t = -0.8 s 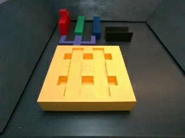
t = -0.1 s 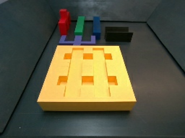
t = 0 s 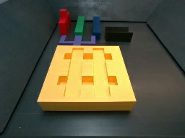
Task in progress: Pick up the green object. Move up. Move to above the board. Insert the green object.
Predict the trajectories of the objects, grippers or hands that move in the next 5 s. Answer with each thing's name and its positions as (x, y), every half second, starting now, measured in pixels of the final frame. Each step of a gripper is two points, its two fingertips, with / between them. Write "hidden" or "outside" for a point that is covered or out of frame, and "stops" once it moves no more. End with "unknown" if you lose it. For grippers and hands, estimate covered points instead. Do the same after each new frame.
robot gripper: (79, 1)/(99, 1) (77, 13)/(96, 12) (76, 16)/(94, 16) (75, 20)/(92, 19) (74, 23)/(91, 22) (73, 23)/(89, 23) (72, 24)/(89, 23) (73, 25)/(89, 24) (76, 25)/(85, 25) (76, 25)/(84, 25) (75, 25)/(83, 25)

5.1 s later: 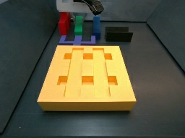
green rectangular block: (79, 26) (79, 20) (80, 13) hidden hidden hidden hidden (92, 12) (88, 25) (80, 46) (76, 59)
robot gripper: (75, 25)/(83, 24) (75, 19)/(84, 19) (76, 12)/(85, 12) outside outside outside outside (80, 6)/(103, 6) (77, 20)/(98, 20) (72, 43)/(90, 44) (69, 57)/(85, 58)

